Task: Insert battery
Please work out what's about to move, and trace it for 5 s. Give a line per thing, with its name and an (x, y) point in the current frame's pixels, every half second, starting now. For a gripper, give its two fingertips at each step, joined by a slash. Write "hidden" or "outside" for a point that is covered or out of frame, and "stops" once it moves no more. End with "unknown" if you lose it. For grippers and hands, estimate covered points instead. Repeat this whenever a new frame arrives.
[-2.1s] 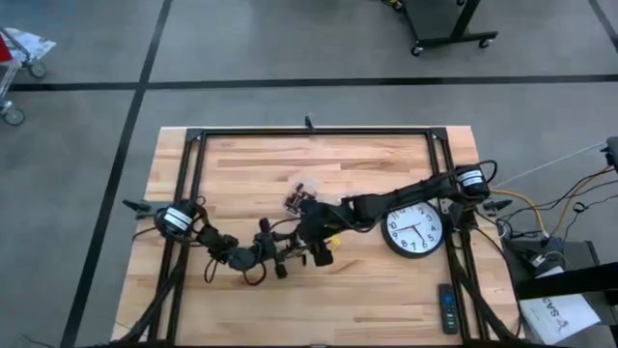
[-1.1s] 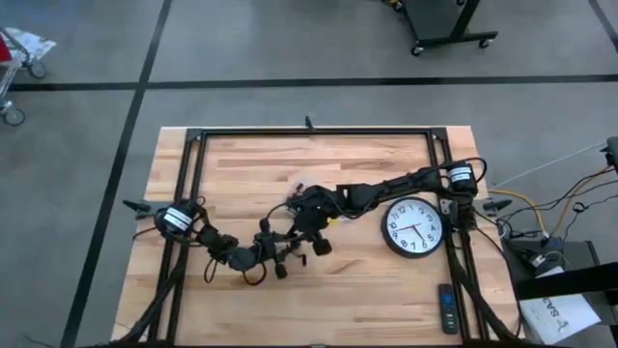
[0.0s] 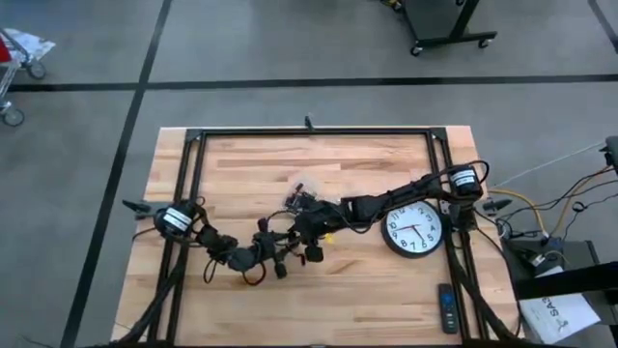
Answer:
right gripper: (291, 227)/(293, 232) (291, 237)/(293, 242) (288, 222)/(292, 227) (294, 204)/(298, 214) (294, 203)/(297, 211) (300, 208)/(303, 213) (297, 216)/(299, 221) (293, 225)/(296, 230) (290, 233)/(293, 238) (291, 236)/(293, 241) (292, 239)/(294, 244)

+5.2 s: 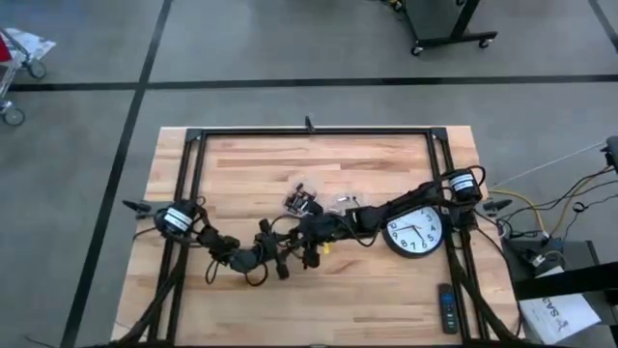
black flashlight: (295, 247) (299, 249) (304, 252) (313, 257) hidden hidden hidden hidden hidden hidden hidden
left gripper: (296, 241)/(299, 248) (301, 243)/(303, 251) (306, 247)/(308, 255) (317, 253)/(318, 260) stops
right gripper: (293, 240)/(295, 246) (300, 239)/(302, 247) (307, 240)/(310, 250) (314, 247)/(320, 255) (318, 251)/(325, 260) stops

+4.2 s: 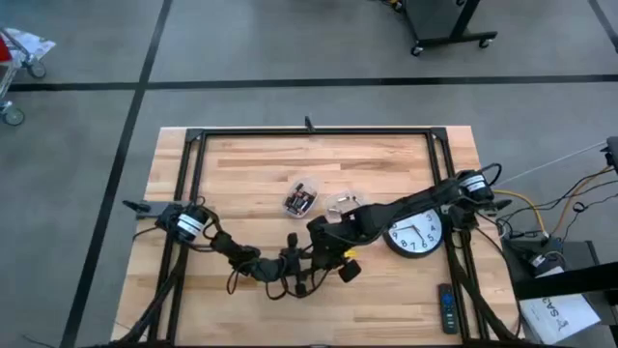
right gripper: (319, 252)/(324, 259) (319, 253)/(323, 260) (320, 253)/(321, 261) (321, 251)/(318, 259) (328, 238)/(328, 251) (320, 243)/(327, 255) (323, 247)/(332, 258) (324, 250)/(333, 261) stops

